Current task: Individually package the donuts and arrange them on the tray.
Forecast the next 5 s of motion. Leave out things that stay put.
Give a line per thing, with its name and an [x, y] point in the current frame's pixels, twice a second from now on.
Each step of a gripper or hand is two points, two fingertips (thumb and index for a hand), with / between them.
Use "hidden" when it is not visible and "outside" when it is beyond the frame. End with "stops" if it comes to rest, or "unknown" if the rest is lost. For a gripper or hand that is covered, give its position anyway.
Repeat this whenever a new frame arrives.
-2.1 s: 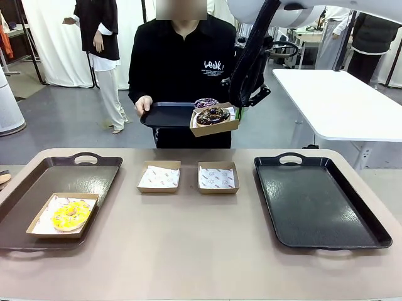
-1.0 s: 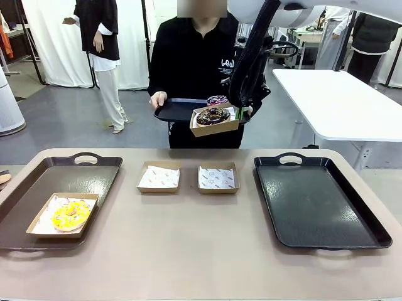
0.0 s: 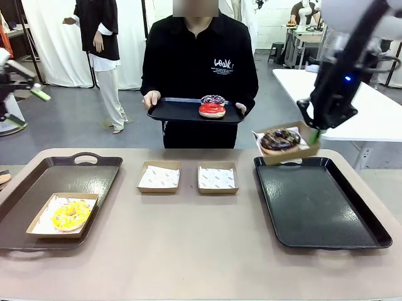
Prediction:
chocolate donut with sprinkles: [280, 141] [284, 178] [289, 193] [296, 199] [296, 198] [296, 198] [296, 198] [295, 202] [294, 206] [293, 209] [291, 211]
paper-lined cardboard box: [286, 144] [289, 178] [294, 192] [301, 198] [301, 198] [301, 198] [301, 198] [300, 201] [299, 206] [298, 209] [296, 211]
robot's left gripper: [51, 104]/[29, 127] [101, 117]/[72, 129] [117, 135]/[88, 141] [138, 149]/[110, 152] [153, 163]/[126, 165] [154, 169]/[128, 170] [154, 168]/[128, 170] [154, 168]/[128, 170] [152, 165]/[126, 167] [153, 167]/[127, 169] [154, 168]/[128, 170]
robot's right gripper: [315, 145]/[315, 145] [318, 182]/[318, 182] [322, 192]/[321, 192] [329, 196]/[329, 196] [329, 196]/[329, 196] [329, 196]/[329, 196] [329, 196]/[329, 196] [329, 196]/[328, 196] [327, 204]/[327, 204] [324, 212]/[324, 212] [322, 215]/[322, 215]

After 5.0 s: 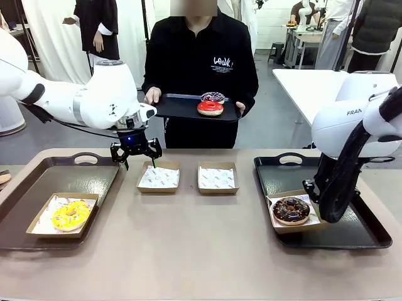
paper-lined cardboard box: [160, 177] [160, 177] [160, 177] [160, 177] [160, 177] [160, 177] [161, 176] [163, 169] [170, 146] [182, 137] [183, 138]
hand on the left: [156, 102]/[150, 107] [156, 102]/[150, 107] [156, 102]/[150, 107] [157, 102]/[151, 107] [157, 102]/[151, 107] [157, 101]/[151, 106] [156, 101]/[150, 106] [156, 100]/[150, 105] [160, 96]/[154, 101] [174, 89]/[171, 91] [190, 91]/[194, 92]
robot's left gripper: [154, 168]/[128, 170] [154, 170]/[129, 172] [155, 171]/[129, 173] [155, 173]/[129, 175] [145, 178]/[141, 178] [147, 178]/[138, 179] [142, 179]/[142, 179] [144, 169]/[143, 169] [151, 143]/[151, 143] [163, 134]/[163, 134] [165, 135]/[165, 135]
robot's right gripper: [322, 215]/[322, 215] [323, 215]/[322, 215] [327, 215]/[327, 215] [326, 216]/[326, 216] [340, 215]/[313, 213] [341, 215]/[313, 213] [345, 213]/[310, 210] [361, 196]/[329, 185] outside outside outside

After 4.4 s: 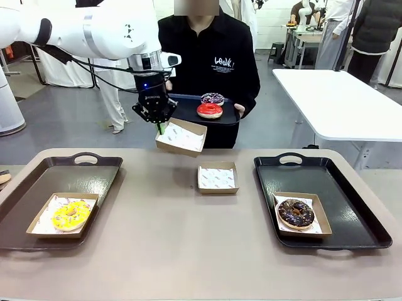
paper-lined cardboard box: [182, 137] [183, 138] [184, 139] [185, 140] [184, 141] [184, 142] [184, 141] [184, 141] [183, 140] [183, 140] [142, 146]
dark donut with white drizzle: [213, 100] [212, 96] [212, 93] [206, 103] [197, 123] [188, 143] [188, 142] [188, 142] [187, 142] [187, 142] [146, 148]
hand on the left: [171, 88]/[166, 91] [187, 91]/[190, 92] [203, 93]/[213, 93] [202, 103]/[218, 103] [189, 117]/[210, 119] [177, 131]/[202, 135] [146, 113]/[141, 124] [151, 110]/[145, 115] [153, 109]/[147, 114] [155, 108]/[150, 114] [159, 108]/[153, 113]
robot's left gripper: [162, 134]/[161, 134] [165, 136]/[165, 136] [165, 135]/[165, 135] [165, 135]/[165, 135] [165, 135]/[165, 135] [165, 135]/[165, 135] [165, 135]/[165, 135] [165, 135]/[165, 135] [165, 135]/[165, 135] [163, 134]/[163, 134] [118, 127]/[118, 127]
robot's right gripper: outside outside outside outside outside outside outside outside outside outside [372, 164]/[360, 146]

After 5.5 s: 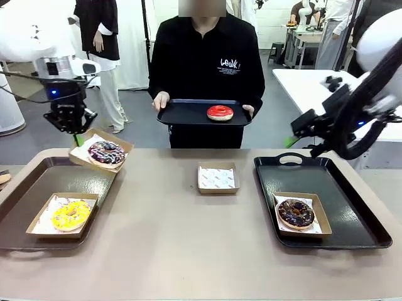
paper-lined cardboard box: [101, 152] [96, 157] [92, 160] [89, 159] [71, 159] [71, 160] [70, 161] [73, 162] [80, 164] [83, 165] [86, 168]
dark donut with white drizzle: [106, 155] [102, 159] [98, 162] [95, 161] [78, 161] [77, 162] [77, 163] [79, 164] [85, 167] [87, 167] [90, 169]
robot's left gripper: [81, 145]/[81, 145] [71, 153]/[70, 153] [71, 154]/[71, 154] [67, 153]/[67, 153] [51, 153]/[50, 153] [49, 155]/[49, 155] [49, 156]/[49, 156] [51, 157]/[51, 157] [60, 160]/[60, 160] [63, 161]/[62, 161] [65, 162]/[65, 162]
robot's right gripper: [313, 156]/[289, 145] [297, 171]/[271, 163] [297, 171]/[271, 163] [293, 173]/[266, 167] [258, 166]/[230, 163] [246, 155]/[219, 152] [245, 155]/[218, 152] [248, 158]/[222, 155] [254, 170]/[228, 167] [250, 178]/[225, 176] [249, 179]/[223, 177]

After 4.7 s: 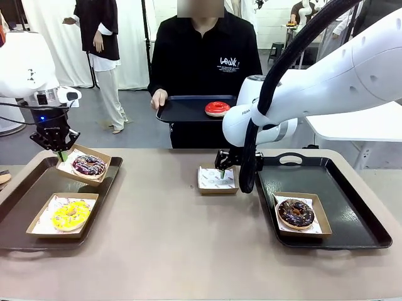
paper-lined cardboard box: [84, 165] [86, 169] [88, 172] [86, 174] stops
paper-lined cardboard box: [218, 178] [218, 178] [218, 178] [219, 178] [219, 179] [219, 178] [216, 161] [213, 148] [210, 140] [207, 131] [206, 130]
dark donut with white drizzle: [89, 167] [91, 171] [92, 174] [90, 176] stops
red glazed donut: [218, 109] [218, 109] [218, 108] [217, 109] [216, 110] [216, 110] [215, 110] [215, 107] [213, 103] [212, 99] [204, 110]
hand on the left: [162, 105]/[156, 109] [163, 104]/[156, 109] [163, 103]/[156, 108] [162, 104]/[155, 109] [162, 104]/[155, 109] [162, 103]/[155, 108] [160, 102]/[154, 110] [170, 102]/[168, 108] [186, 102]/[192, 103] [203, 102]/[216, 98] [193, 118]/[211, 112]
robot's left gripper: [63, 161]/[63, 161] [67, 165]/[66, 165] [68, 168]/[67, 168] [77, 168]/[59, 167] [82, 166]/[56, 166] [87, 163]/[62, 164] [74, 137]/[58, 150] [8, 142]/[2, 166] outside stops
robot's right gripper: [248, 179]/[223, 177] [249, 179]/[224, 177] [238, 182]/[233, 182] [237, 183]/[235, 183] [236, 182]/[236, 182] [237, 181]/[236, 181] [237, 165]/[236, 165] [231, 140]/[231, 140] [229, 133]/[228, 133] stops

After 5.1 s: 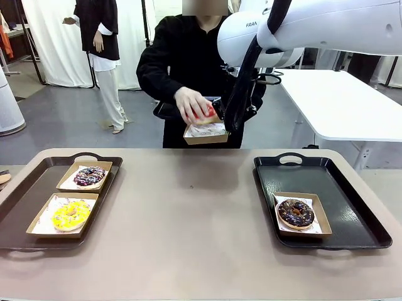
paper-lined cardboard box: [206, 130] [206, 132] [206, 130] [206, 130] [265, 124] [294, 137] [293, 151] [289, 154] [288, 158] [285, 167] [284, 171]
red glazed donut: [202, 113] [209, 127] [209, 129] [209, 129] [260, 124] [287, 137] [286, 152] [283, 156] [282, 159] [279, 167] [278, 171]
small black serving tray: [202, 109] [202, 109] [199, 111] [189, 112] [182, 113] [189, 112] [214, 107] [242, 98] [268, 91] [289, 92] [307, 96]
hand on the left: [190, 122]/[209, 115] [192, 133]/[216, 126] [151, 102]/[143, 117] [146, 107]/[141, 111] [139, 107]/[134, 112] [145, 109]/[142, 116] [173, 106]/[172, 114] [212, 102]/[211, 109] [251, 98]/[249, 104] [284, 102]/[281, 108] [306, 110]/[304, 116]
hand on the right: [248, 110]/[244, 114] [248, 110]/[244, 114] [246, 112]/[242, 115] [236, 113]/[232, 116] [230, 114]/[226, 116] [235, 109]/[230, 112] [252, 98]/[247, 101] [267, 87]/[261, 89] [276, 79]/[269, 82] [281, 81]/[275, 84] [291, 85]/[285, 87]
robot's right gripper: [229, 133]/[229, 133] [229, 133]/[229, 133] [229, 133]/[229, 133] [229, 133]/[229, 133] [282, 120]/[281, 119] [324, 139]/[323, 139] [311, 155]/[310, 155] [311, 156]/[310, 156] [309, 159]/[308, 159] [304, 169]/[304, 169] [302, 173]/[301, 173]

